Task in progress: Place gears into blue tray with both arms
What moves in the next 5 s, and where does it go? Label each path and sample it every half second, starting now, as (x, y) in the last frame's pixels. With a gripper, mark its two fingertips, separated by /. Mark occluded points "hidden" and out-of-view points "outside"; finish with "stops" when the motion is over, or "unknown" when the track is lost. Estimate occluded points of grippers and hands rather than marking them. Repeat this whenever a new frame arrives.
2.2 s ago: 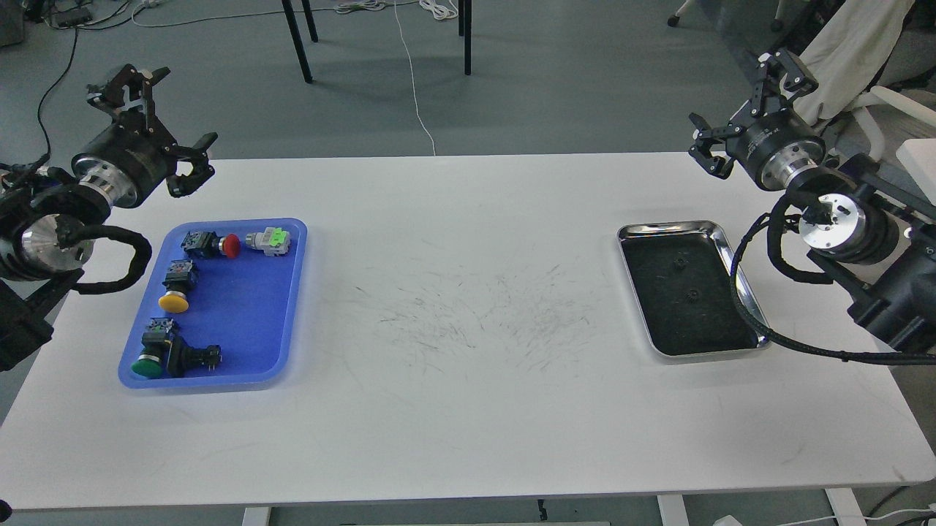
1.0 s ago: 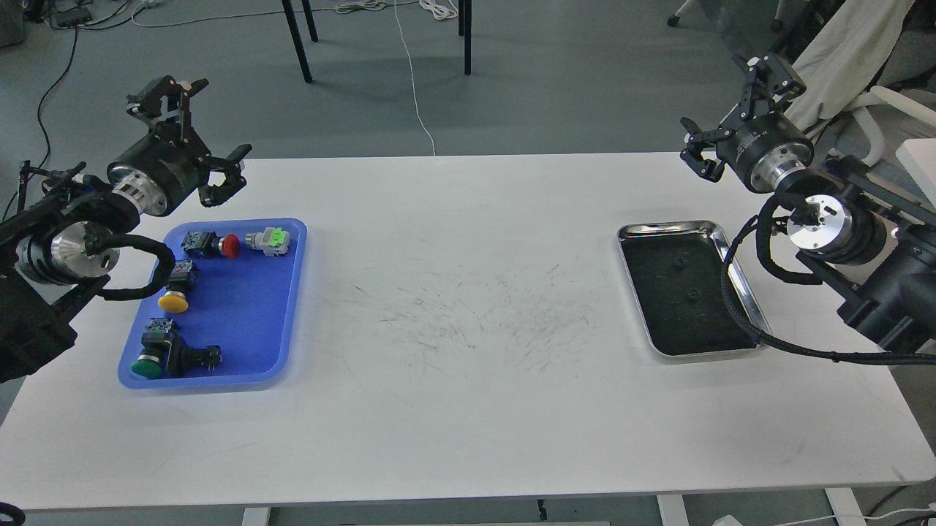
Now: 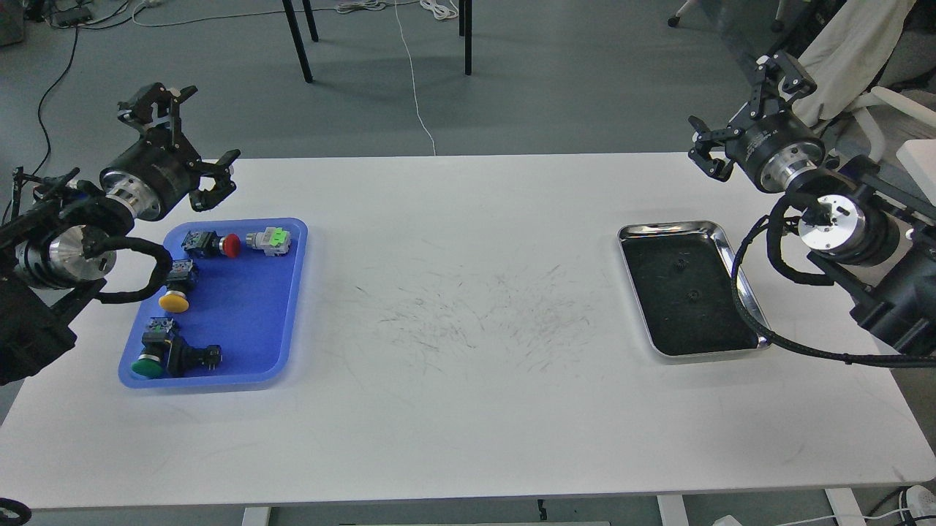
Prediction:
robot's left gripper: (194, 93)/(236, 149) (213, 73)/(254, 131) (208, 76)/(249, 134) (206, 75)/(248, 133) (186, 67)/(231, 126) (175, 65)/(221, 124) (170, 64)/(216, 124) (170, 66)/(216, 126) stops
robot's right gripper: (750, 58)/(700, 115) (787, 53)/(745, 117) (783, 37)/(735, 101) (764, 89)/(755, 151) (710, 122)/(749, 155) (671, 200)/(726, 210) (675, 237)/(729, 235) (670, 256)/(714, 255) (665, 262)/(693, 260) (672, 266)/(690, 265) (680, 268)/(680, 268)

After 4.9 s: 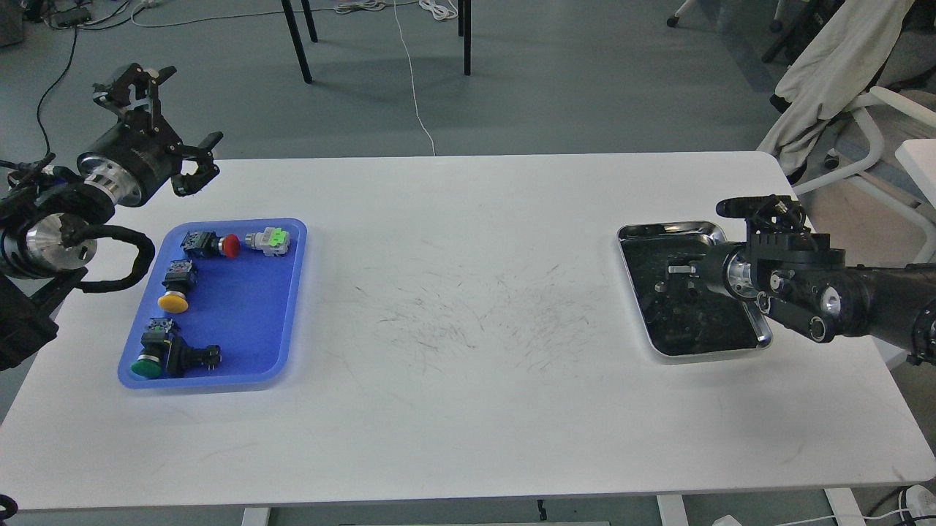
small black gear: (676, 262) (671, 245) (585, 193) (462, 162) (421, 210) (425, 276) (443, 300) (442, 314) (457, 322) (465, 331) (466, 333)
robot's left gripper: (172, 73)/(217, 132) (171, 75)/(216, 133) (153, 64)/(200, 124) (117, 51)/(168, 113) (115, 49)/(167, 112) (106, 45)/(158, 109) (81, 33)/(137, 100) (66, 30)/(123, 97) (64, 28)/(122, 96) (79, 45)/(131, 113) (111, 119)/(137, 189)
robot's right gripper: (678, 267)/(681, 267) (676, 258)/(677, 258) (628, 160)/(629, 160) (472, 159)/(473, 158) (410, 217)/(411, 216) (434, 280)/(434, 280) (442, 303)/(442, 303) (441, 321)/(450, 310) (449, 321)/(472, 296) (444, 235)/(476, 225) (464, 130)/(494, 153)

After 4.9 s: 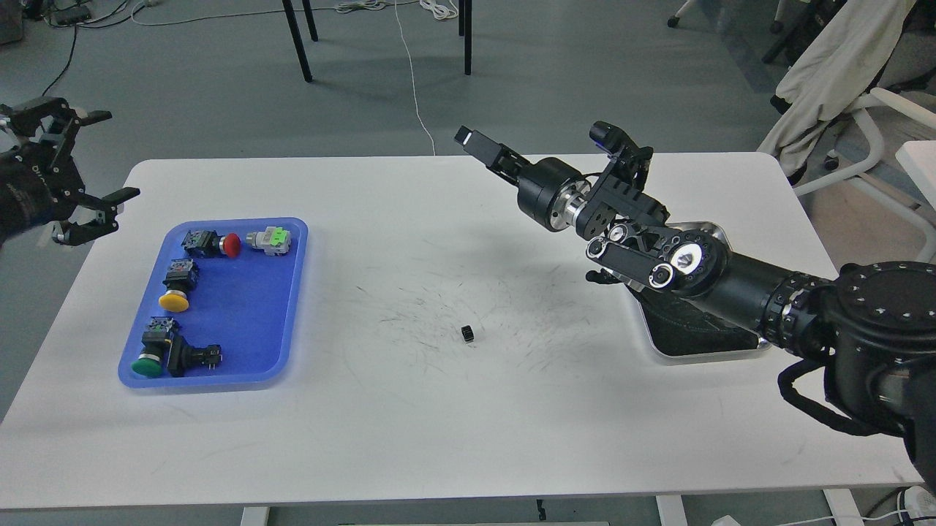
robot's left gripper: (106, 116)/(134, 185) (133, 133)/(157, 204) (209, 169)/(219, 232) (232, 191)/(224, 243) (298, 249)/(273, 267) (342, 245)/(313, 235) (442, 319)/(414, 274) (475, 335)/(445, 299) (467, 349)/(435, 317) (488, 343)/(457, 314) (489, 336)/(461, 311)
robot's right gripper: (461, 139)/(492, 159) (581, 34)/(590, 83) (725, 11)/(704, 71) (768, 55)/(740, 113) (767, 66)/(740, 123) (765, 66)/(740, 123) (769, 61)/(743, 118) (833, 70)/(789, 126) (834, 93)/(784, 145) stops

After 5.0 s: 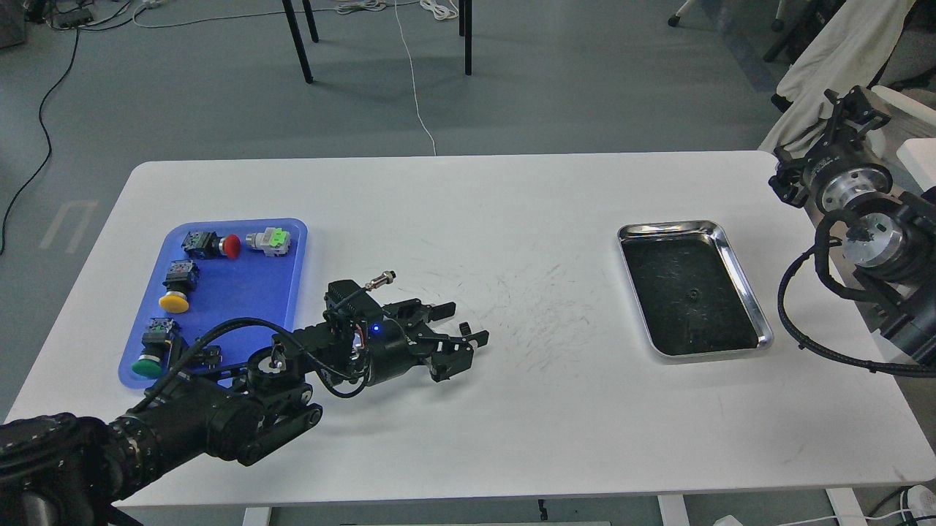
small black gear: (465, 330) (465, 330) (465, 330) (465, 330) (465, 330) (440, 314) (366, 278) (294, 260) (241, 259) (235, 273) (229, 275)
robot's left gripper: (489, 336)/(461, 312) (484, 333)/(460, 312) (488, 334)/(469, 316) (479, 334)/(463, 320) (476, 333)/(472, 329) (459, 329)/(456, 327) (353, 245)/(350, 244) (264, 264)/(261, 262) (249, 258)/(246, 254) (241, 278)/(239, 274) (238, 282)/(231, 272)
robot's right gripper: (834, 95)/(786, 147) (833, 99)/(786, 151) (830, 107)/(785, 159) (828, 108)/(784, 161) (827, 109)/(784, 162) (827, 115)/(784, 167) (822, 117)/(780, 169) (818, 120)/(777, 171) (814, 124)/(774, 175) stops

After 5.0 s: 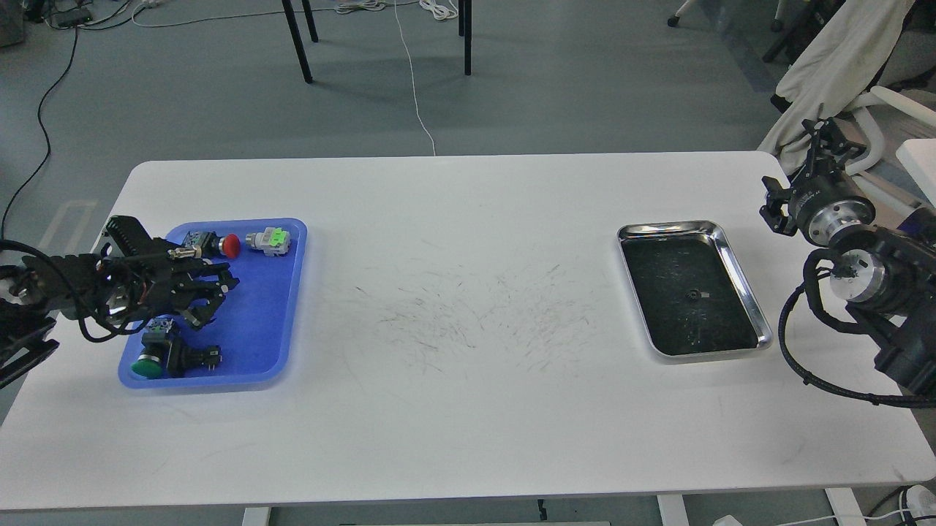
small black gear: (230, 275) (213, 290) (208, 298) stops
robot's left gripper: (239, 282)/(232, 272) (238, 284)/(223, 264) (239, 260)/(215, 237) (185, 153)/(147, 155) (121, 57)/(103, 91) (77, 20)/(95, 69) (77, 43)/(107, 104) (123, 86)/(145, 148) (117, 78)/(137, 141) (111, 76)/(133, 138) (103, 69)/(126, 132)
robot's right gripper: (811, 124)/(772, 176) (811, 127)/(772, 178) (809, 125)/(770, 177) (808, 108)/(768, 162) (804, 100)/(775, 160) (758, 130)/(768, 183) (739, 157)/(769, 196) (731, 194)/(773, 222) (702, 247)/(750, 253) (695, 270)/(739, 268) (684, 289)/(724, 286)

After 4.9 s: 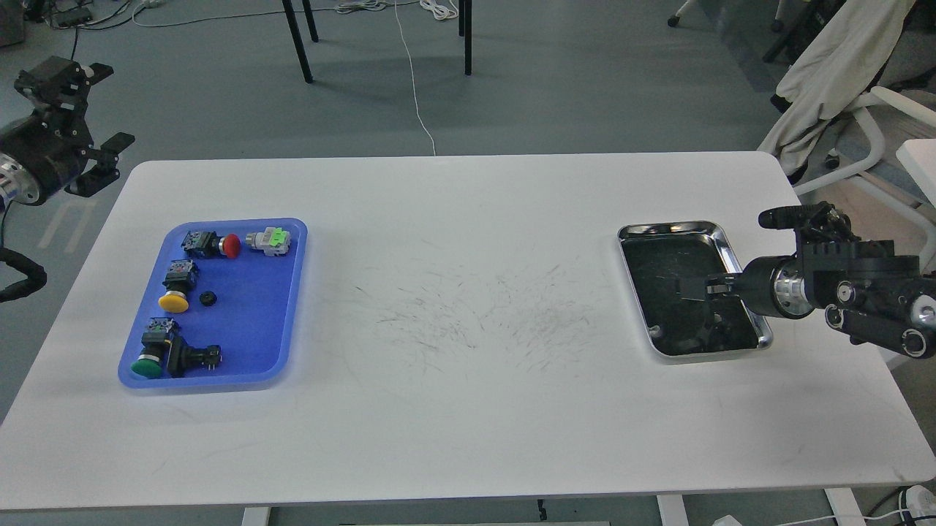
small black gear: (693, 295) (693, 295) (693, 295) (684, 299) (678, 299) (677, 280) (675, 262) (649, 232) (585, 180) (507, 190) (450, 226)
robot's left gripper: (103, 69)/(127, 132) (96, 65)/(121, 129) (96, 67)/(122, 131) (89, 58)/(117, 122) (85, 59)/(112, 123) (86, 60)/(113, 124) (83, 58)/(111, 122) (71, 54)/(100, 119) (51, 49)/(82, 115) (26, 33)/(64, 101) (19, 26)/(60, 95)
robot's right gripper: (682, 288)/(723, 285) (677, 291)/(710, 288) (687, 299)/(719, 295) (674, 299)/(705, 292) (681, 311)/(697, 306) (693, 312)/(694, 312) (688, 281)/(689, 281) (661, 226)/(662, 226) (596, 183)/(597, 183) (516, 186)/(516, 186) (456, 233)/(456, 233)

